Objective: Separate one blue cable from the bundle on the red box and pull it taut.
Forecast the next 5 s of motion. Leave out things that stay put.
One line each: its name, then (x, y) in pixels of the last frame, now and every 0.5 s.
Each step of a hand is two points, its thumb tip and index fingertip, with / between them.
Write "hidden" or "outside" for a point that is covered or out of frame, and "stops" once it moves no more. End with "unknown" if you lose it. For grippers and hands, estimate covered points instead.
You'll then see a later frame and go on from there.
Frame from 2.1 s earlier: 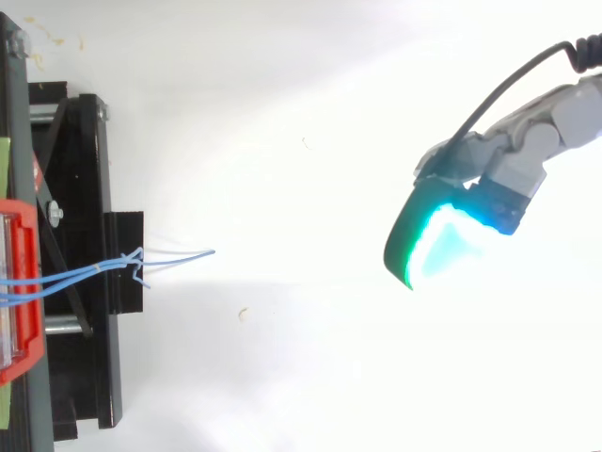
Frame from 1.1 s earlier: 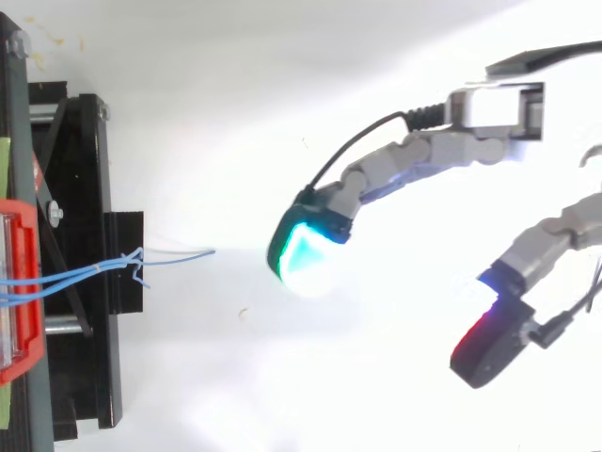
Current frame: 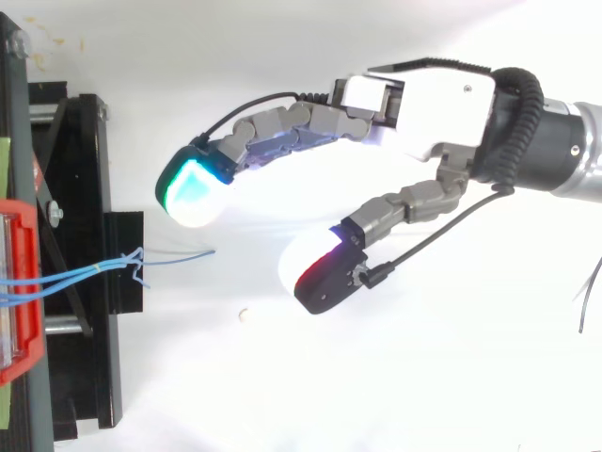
blue cable: (107, 266) (107, 266) (107, 266) (107, 275) (109, 292) (116, 285) (124, 277) (130, 268) (129, 251) stops
blue cable: (83, 271) (83, 271) (83, 271) (83, 277) (85, 290) (90, 285) (99, 279) (107, 272) (112, 255) (110, 251) (117, 249)
blue cable: (79, 277) (79, 277) (79, 277) (80, 283) (84, 296) (88, 292) (96, 285) (103, 276) (109, 258) (106, 255) (113, 253)
five-fingered robot hand: (289, 288)/(182, 223) (247, 224)/(171, 141) (171, 280)/(97, 206) (163, 343)/(104, 280) (142, 372)/(99, 317) (135, 367)/(107, 319) (144, 356)/(123, 310) (143, 349)/(124, 302) (138, 323)/(125, 283) (113, 302)/(114, 278) (119, 289)/(127, 272)

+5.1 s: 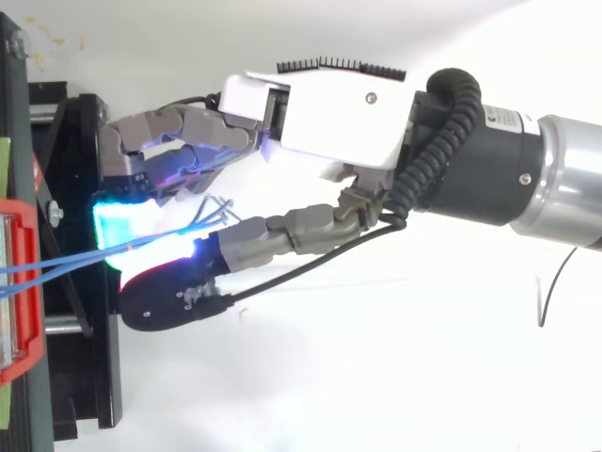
blue cable: (128, 247) (129, 249) (129, 251) (130, 253) (127, 237) (125, 221) (122, 204) (119, 230) (116, 255) (116, 268) (116, 265)
blue cable: (119, 249) (119, 251) (120, 253) (120, 255) (118, 240) (115, 224) (113, 209) (111, 235) (110, 261) (111, 274) (114, 271)
blue cable: (115, 252) (116, 254) (117, 256) (119, 258) (116, 243) (114, 228) (111, 213) (111, 241) (111, 269) (113, 287) (116, 288)
five-fingered robot hand: (122, 287)/(131, 270) (124, 290)/(135, 270) (125, 292)/(140, 270) (127, 295)/(144, 269) (118, 271)/(144, 250) (108, 246)/(144, 232) (99, 222)/(144, 213) (88, 254)/(131, 241) (76, 286)/(118, 270) (75, 310)/(112, 287) (83, 317)/(113, 287)

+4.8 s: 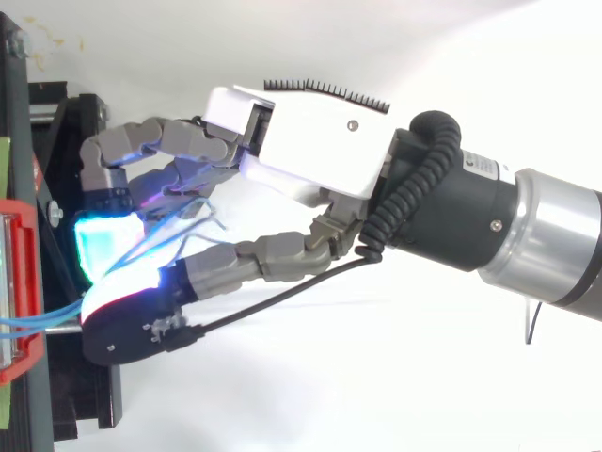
blue cable: (115, 270) (113, 271) (110, 273) (106, 274) (109, 273) (109, 276) (105, 278) (107, 280) (108, 284) (106, 291) (104, 297)
blue cable: (117, 287) (115, 288) (113, 295) (109, 335) (115, 305) (115, 303) (111, 315) (109, 320) stops
five-fingered robot hand: (84, 317)/(114, 286) (82, 317)/(112, 289) (75, 306)/(108, 290) (71, 297)/(107, 290) (74, 304)/(107, 290) (74, 310)/(108, 291) (69, 300)/(107, 291) (69, 298)/(106, 290) (75, 306)/(105, 289) (81, 315)/(102, 288) (86, 323)/(99, 286)

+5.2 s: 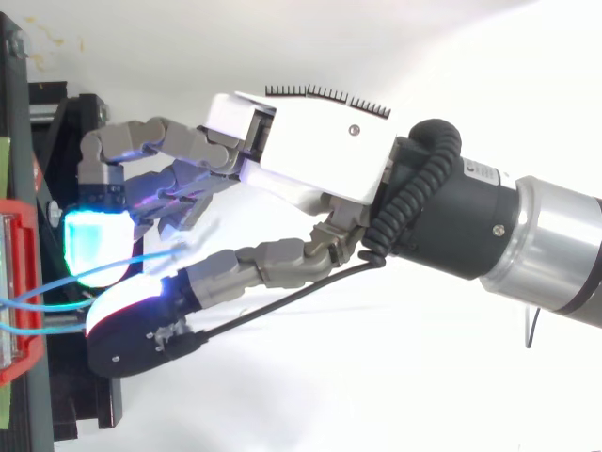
blue cable: (113, 264) (115, 267) (115, 272) (115, 273) (115, 274) (116, 281) (117, 284) (118, 280) (125, 276) (122, 281) (116, 289)
blue cable: (103, 299) (102, 313) (102, 310) (102, 307) (102, 307) (103, 309) (103, 310) (102, 306) (102, 304) (97, 305) (91, 306)
blue cable: (105, 324) (103, 326) (102, 326) (100, 324) (100, 323) (101, 322) (102, 324) (100, 323) (98, 323) (92, 323) (84, 323)
five-fingered robot hand: (88, 327)/(98, 285) (78, 312)/(99, 285) (70, 291)/(101, 285) (68, 280)/(102, 285) (68, 279)/(103, 285) (76, 298)/(104, 286) (80, 308)/(105, 286) (76, 296)/(104, 284) (72, 287)/(102, 282) (68, 272)/(103, 279) (65, 256)/(105, 276)

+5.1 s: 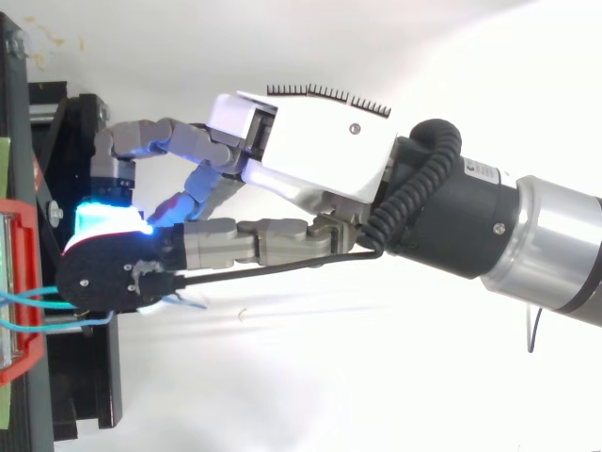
blue cable: (115, 291) (128, 304) (131, 296) (132, 300) (132, 304) (132, 303) (132, 295) (132, 289) stops
blue cable: (90, 306) (83, 313) (92, 310) (98, 307) (102, 305) (102, 304) stops
blue cable: (83, 323) (79, 323) (90, 322) (96, 314) (100, 308) stops
five-fingered robot hand: (64, 252)/(105, 276) (63, 248)/(105, 275) (80, 284)/(119, 287) (94, 327)/(128, 304) (97, 345)/(131, 314) (96, 341)/(130, 314) (103, 346)/(133, 315) (98, 329)/(132, 315) (93, 318)/(131, 315) (90, 313)/(131, 315) (88, 305)/(131, 313)

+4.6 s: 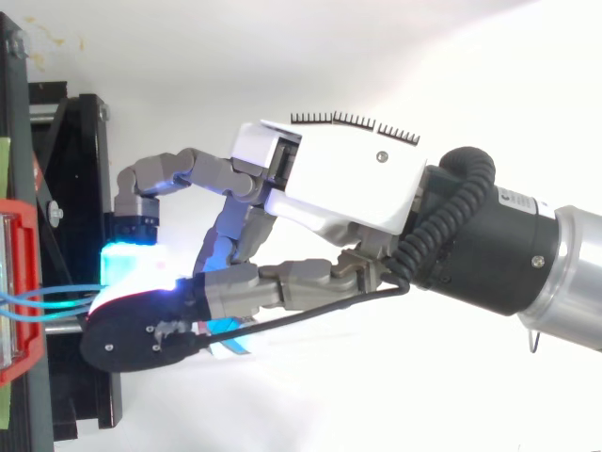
blue cable: (102, 299) (102, 299) (102, 299) (102, 298) (102, 297) (102, 294) (100, 294) (100, 294) (99, 294) (87, 292) (75, 291)
blue cable: (100, 306) (100, 306) (100, 306) (100, 305) (100, 304) (100, 300) (98, 301) (98, 301) (97, 301) (85, 297) (73, 293)
five-fingered robot hand: (89, 312)/(132, 315) (88, 303)/(130, 313) (87, 296)/(129, 311) (86, 292)/(127, 311) (87, 292)/(127, 311) (87, 287)/(128, 308) (84, 285)/(125, 305) (83, 284)/(122, 303) (84, 284)/(119, 299) (121, 283)/(150, 297) (155, 282)/(179, 296)

